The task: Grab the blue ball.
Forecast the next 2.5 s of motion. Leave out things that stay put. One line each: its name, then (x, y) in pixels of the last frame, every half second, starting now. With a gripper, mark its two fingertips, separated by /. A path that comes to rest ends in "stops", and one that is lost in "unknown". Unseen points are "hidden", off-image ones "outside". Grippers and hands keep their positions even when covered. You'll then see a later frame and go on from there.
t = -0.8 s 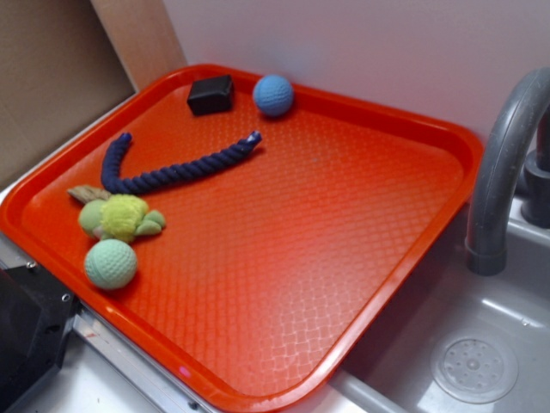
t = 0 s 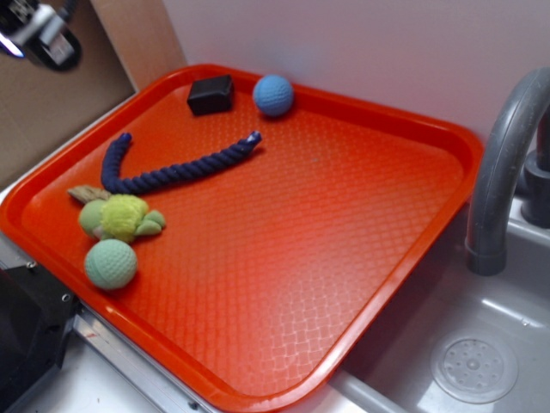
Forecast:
black robot gripper: (69, 62)/(7, 50) (143, 80)/(80, 65) (216, 98)/(152, 80) (259, 107)/(197, 88) (282, 110)/(222, 91) (300, 113)/(242, 93)

